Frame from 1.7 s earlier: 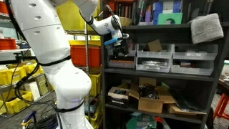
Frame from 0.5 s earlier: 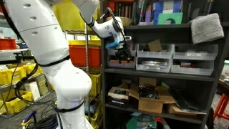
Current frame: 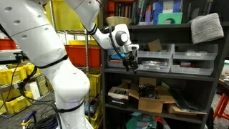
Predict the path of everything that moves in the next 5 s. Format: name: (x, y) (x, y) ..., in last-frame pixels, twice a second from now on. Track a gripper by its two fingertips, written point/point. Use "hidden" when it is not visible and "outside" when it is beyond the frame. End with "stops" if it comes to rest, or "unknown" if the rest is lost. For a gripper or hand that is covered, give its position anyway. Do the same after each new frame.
gripper: (135, 74)/(128, 72) (143, 76)/(138, 71) (149, 69)/(145, 63) (152, 67)/(148, 60) (173, 57)/(168, 48) (189, 31)/(183, 21) (201, 22)/(193, 12) (200, 22)/(192, 12) (197, 27)/(189, 19) (193, 37)/(187, 29) (193, 38)/(188, 30)

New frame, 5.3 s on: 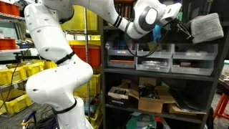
gripper: (193, 38)/(188, 31) (202, 31)/(194, 23) (211, 34)/(198, 30) (210, 35)/(194, 32) (213, 31)/(197, 28) (213, 31)/(197, 28) (212, 31)/(196, 28) (210, 18)/(193, 19) (204, 21)/(188, 25) (211, 16)/(193, 22) (212, 11)/(195, 19)

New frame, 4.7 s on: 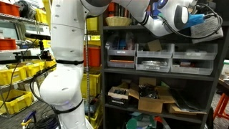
bubble wrap sheet: (207, 28) (207, 28) (207, 28) (207, 28) (207, 28) (207, 28) (207, 28) (209, 27) (214, 20) hidden hidden
gripper: (213, 10)/(195, 17) (212, 12)/(195, 19) (213, 19)/(196, 26) (211, 31)/(194, 36) (204, 30)/(188, 35) (203, 31)/(187, 35) (209, 30)/(193, 35) (205, 31)/(197, 34) (209, 24)/(208, 24) outside outside

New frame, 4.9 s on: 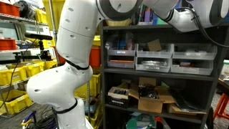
bubble wrap sheet: hidden hidden hidden hidden (219, 63) (208, 61) (196, 59) (186, 58) (180, 53) (174, 49) (168, 49)
gripper: outside outside outside outside outside (223, 25)/(221, 25) (201, 28)/(200, 28) (195, 24)/(194, 25) (192, 19)/(191, 19) (184, 14)/(183, 14) (176, 18)/(175, 19)

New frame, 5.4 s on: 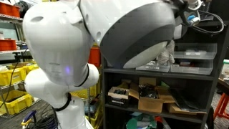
bubble wrap sheet: (166, 50) (163, 51) (159, 51) (162, 53) (166, 55) (169, 53) (174, 51) (175, 51) (173, 53) (168, 55) (163, 57)
gripper: (172, 21)/(171, 22) (167, 23)/(166, 23) (163, 25)/(162, 25) (171, 23)/(170, 24) (176, 20)/(175, 21) (183, 13)/(182, 14) (187, 14)/(186, 15) (186, 20)/(185, 20) (182, 22)/(182, 22) (176, 25)/(175, 25) (172, 23)/(171, 23)

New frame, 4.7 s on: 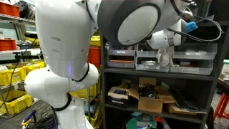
bubble wrap sheet: (165, 56) (162, 57) (158, 58) (154, 58) (149, 61) (145, 62) hidden hidden (183, 43) (199, 45) (195, 47)
gripper: (174, 25)/(173, 26) (170, 22)/(169, 22) (164, 26)/(163, 27) (159, 26)/(159, 27) (154, 28)/(153, 29) (149, 26)/(148, 26) (147, 25)/(146, 26) (163, 8)/(162, 8) outside (211, 1)/(210, 2) (208, 11)/(207, 12)

